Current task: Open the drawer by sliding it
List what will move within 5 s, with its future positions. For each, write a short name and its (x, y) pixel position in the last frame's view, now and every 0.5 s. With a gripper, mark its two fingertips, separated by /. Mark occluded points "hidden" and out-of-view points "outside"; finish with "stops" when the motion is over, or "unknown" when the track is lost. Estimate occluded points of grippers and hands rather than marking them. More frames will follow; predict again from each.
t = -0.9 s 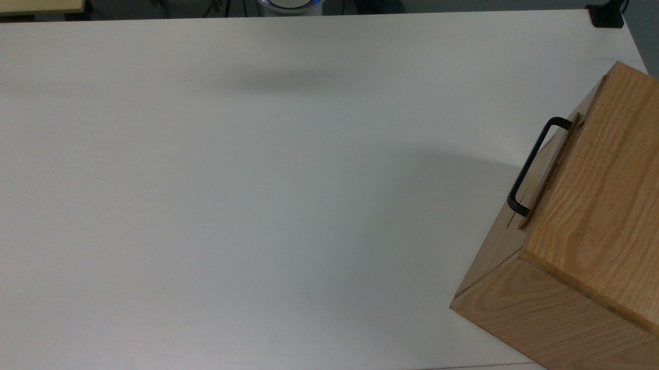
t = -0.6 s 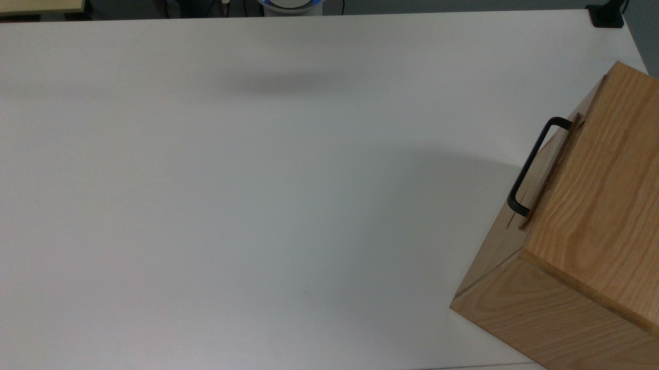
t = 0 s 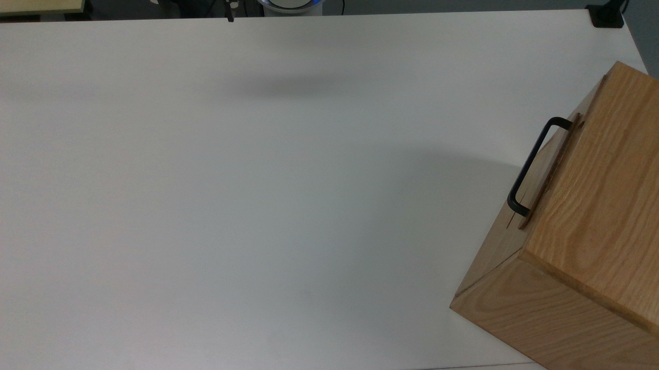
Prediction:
wooden drawer with black handle: (640, 222) (640, 222) (640, 222) (640, 222) (640, 222) (640, 222) (640, 222) (640, 222) (640, 222) (640, 222) (625, 214)
gripper: (172, 18)/(230, 22) (172, 18)/(230, 22) (173, 19)/(231, 23) (188, 22)/(245, 22) (243, 35)/(293, 41) (330, 64)/(374, 68) (422, 114)/(461, 119) (477, 143)/(520, 147) (507, 161)/(546, 164) (530, 166)/(540, 167) (522, 163)/(532, 164)

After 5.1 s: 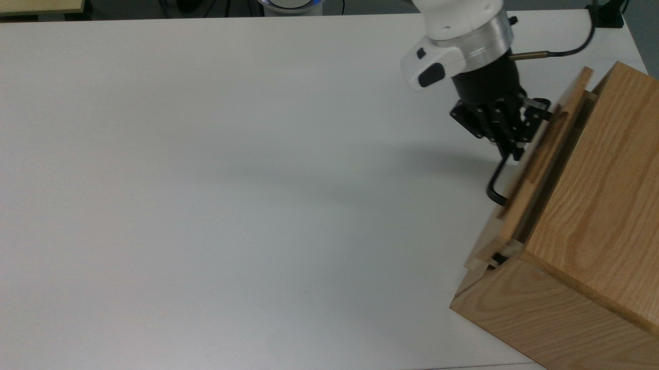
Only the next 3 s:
wooden drawer with black handle: (620, 212) (533, 174) (483, 154) (459, 144) stops
gripper: (510, 157)/(519, 158) (430, 123)/(438, 123) (380, 105)/(387, 105) (352, 92)/(364, 93) (298, 57)/(347, 59) (210, 36)/(266, 41) (189, 29)/(246, 33)

